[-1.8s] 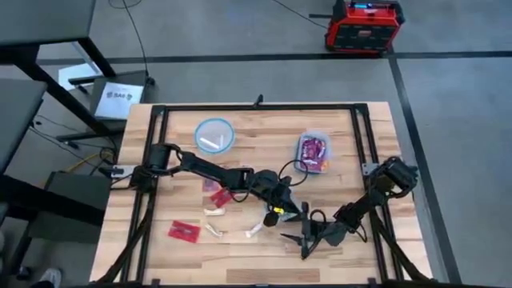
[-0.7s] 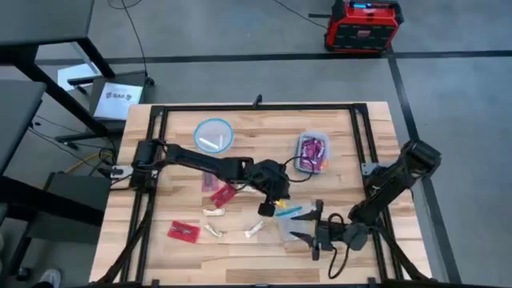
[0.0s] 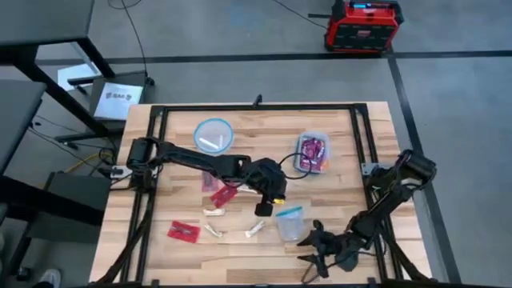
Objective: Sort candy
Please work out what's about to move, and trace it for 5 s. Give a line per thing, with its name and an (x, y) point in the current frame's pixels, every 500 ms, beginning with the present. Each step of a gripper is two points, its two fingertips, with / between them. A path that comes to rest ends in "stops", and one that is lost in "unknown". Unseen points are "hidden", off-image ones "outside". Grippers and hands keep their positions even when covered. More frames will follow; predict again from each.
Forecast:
small clear plastic cup: (290, 225) (288, 224) (288, 219) (288, 216) (287, 214) (287, 212) (285, 212) (279, 203) (273, 194) (271, 194) (270, 197)
small blue-rimmed lid: (289, 211) (284, 214) (286, 216) (285, 213) (285, 210) (284, 208) (282, 207) (276, 197) (270, 186) (267, 186) (265, 189)
left gripper: (278, 205)/(282, 194) (280, 215)/(285, 209) (286, 218)/(291, 213) (285, 214)/(290, 208) (283, 210)/(288, 204) (281, 208)/(286, 201) (279, 208)/(284, 201) (276, 200)/(280, 191) (273, 192)/(276, 182) (274, 193)/(275, 180) (274, 197)/(274, 182)
right gripper: (297, 257)/(297, 245) (294, 246)/(298, 235) (293, 231)/(298, 216) (291, 230)/(296, 216) (289, 229)/(295, 216) (288, 228)/(293, 216) (286, 229)/(292, 216) (280, 218)/(285, 203) (273, 206)/(277, 190) (282, 208)/(284, 192) (289, 211)/(290, 198)

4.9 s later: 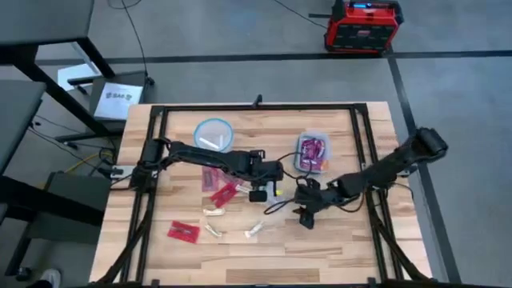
small clear plastic cup: (270, 195) (268, 203) (265, 210) (270, 220) (274, 225) (275, 226) (274, 227) (274, 228) (274, 229) (275, 233) (273, 233)
small blue-rimmed lid: (266, 187) (262, 194) (259, 202) (261, 212) (264, 218) (265, 219) (264, 220) (264, 221) stops
left gripper: (274, 196)/(274, 181) (270, 201)/(271, 187) (266, 206)/(267, 193) (266, 209)/(269, 197) (266, 210)/(269, 199) (258, 226)/(262, 211) (259, 229)/(266, 214) (259, 229)/(267, 215) (259, 230)/(267, 216) stops
right gripper: (292, 211)/(293, 198) (278, 209)/(281, 197) (265, 206)/(270, 197) (273, 222)/(277, 210) (278, 230)/(282, 219) (286, 241)/(290, 226) (282, 239)/(287, 226) (284, 238)/(289, 224) (285, 236)/(290, 222) (284, 237)/(289, 223) (284, 243)/(289, 228)

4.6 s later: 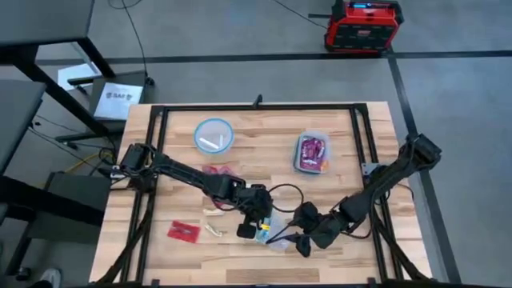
small clear plastic cup: (275, 234) (273, 233) (269, 227) (266, 221) (263, 216) (262, 214) (263, 211) stops
small blue-rimmed lid: (265, 226) (265, 224) (263, 219) (262, 215) (261, 211) stops
left gripper: (260, 230)/(267, 218) (261, 232)/(268, 220) (261, 231)/(267, 216) (261, 229)/(266, 211) (261, 227)/(264, 208) (259, 221)/(262, 210) (259, 215)/(262, 209) (265, 213)/(268, 209) (272, 217)/(275, 213) stops
right gripper: (283, 238)/(289, 223) (284, 244)/(289, 230) (284, 239)/(288, 224) (284, 234)/(288, 219) (283, 229)/(286, 214) (280, 227)/(279, 213) (277, 228)/(275, 215) (276, 232)/(274, 219) (275, 231)/(274, 218) (269, 232)/(272, 218) (264, 235)/(269, 220)

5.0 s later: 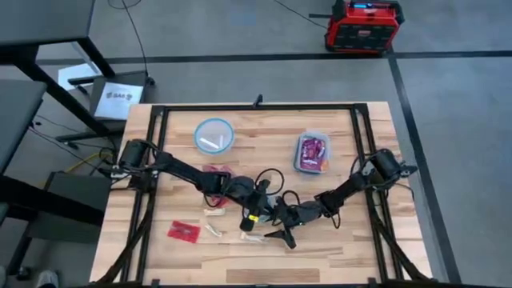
small clear plastic cup: (262, 210) (256, 210) (254, 210) (251, 210) (250, 210) (250, 213) (259, 243) (266, 243) (269, 243) (272, 242) (274, 242)
small blue-rimmed lid: (261, 207) (255, 207) (252, 207) (249, 206) (249, 205) (248, 203) (256, 201) (257, 174) (262, 159) (265, 150) (265, 150)
white wrapped candy: (251, 238) (251, 238) (251, 238) (251, 238) (251, 238) (251, 238) (260, 259) stops
left gripper: (270, 218)/(274, 214) (268, 218)/(271, 214) (255, 215)/(258, 209) (233, 209)/(237, 199) (228, 209)/(232, 198) stops
right gripper: (264, 235)/(269, 220) (264, 237)/(267, 221) (266, 225)/(267, 209) (269, 201)/(269, 187) (267, 198)/(263, 185) (262, 195)/(260, 189) (260, 188)/(259, 185) (266, 165)/(266, 161) (273, 155)/(275, 149) (278, 163)/(281, 148) (279, 229)/(276, 215)

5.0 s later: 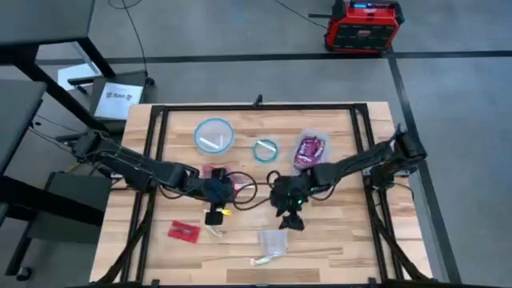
small clear plastic cup: (274, 242) (273, 243) (270, 185) (266, 148) stops
large round container with blue-rimmed lid: (214, 136) (214, 136) (214, 136) (214, 136) (214, 136) (214, 136) (214, 135) (214, 134) (214, 138) (243, 182) (261, 218)
left gripper: (226, 209)/(230, 198) (225, 210)/(230, 198) (219, 210)/(224, 191) (210, 207)/(215, 184) (208, 204)/(212, 179) (212, 195)/(212, 169) (222, 185)/(218, 159) (232, 174)/(225, 150) (233, 178)/(225, 154) (235, 208)/(238, 186) (239, 234)/(250, 212)
right gripper: (279, 229)/(276, 215) (277, 244)/(276, 231) (274, 191)/(272, 180) (269, 159)/(267, 148) (269, 161)/(264, 146) (278, 167)/(274, 151) (272, 193)/(269, 177) (266, 218)/(265, 203) (267, 219)/(265, 204) (283, 226)/(281, 210) (295, 235)/(294, 219)

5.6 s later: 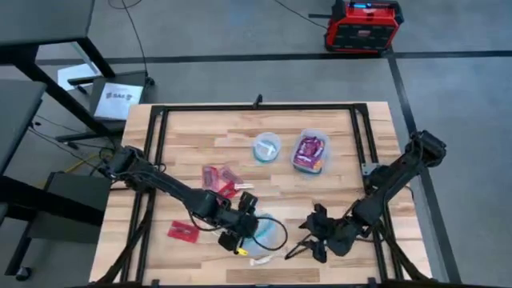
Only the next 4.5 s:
large round container with blue-rimmed lid: (260, 234) (262, 238) (265, 235) (259, 228) (261, 225) (263, 222) stops
left gripper: (246, 246)/(257, 223) (248, 246)/(259, 226) (253, 246)/(263, 225) (257, 243)/(266, 223) (257, 242)/(265, 222) (256, 241)/(265, 221) (256, 239)/(264, 219) (263, 233)/(269, 216) (270, 227)/(274, 214) (270, 229)/(273, 215)
right gripper: (298, 243)/(298, 227) (296, 262)/(295, 245) (274, 252)/(278, 239) (276, 238)/(280, 223) (275, 244)/(278, 229) (274, 250)/(277, 235) (273, 257)/(275, 241) (272, 256)/(274, 240) (272, 256)/(274, 240) (282, 239)/(284, 223)

